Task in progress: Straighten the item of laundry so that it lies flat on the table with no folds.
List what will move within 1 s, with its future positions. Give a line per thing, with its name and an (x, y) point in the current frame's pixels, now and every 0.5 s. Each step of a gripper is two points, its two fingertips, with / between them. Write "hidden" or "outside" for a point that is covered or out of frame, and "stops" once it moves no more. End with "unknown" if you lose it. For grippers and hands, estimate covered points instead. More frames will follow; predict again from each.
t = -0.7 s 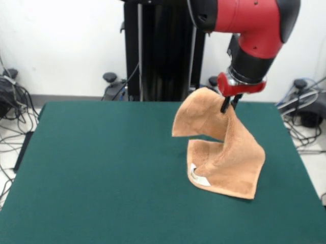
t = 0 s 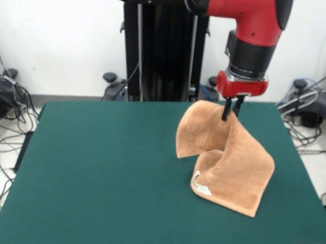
gripper: (231, 120)/(231, 120) (233, 117)/(233, 117) (234, 113)/(234, 113)

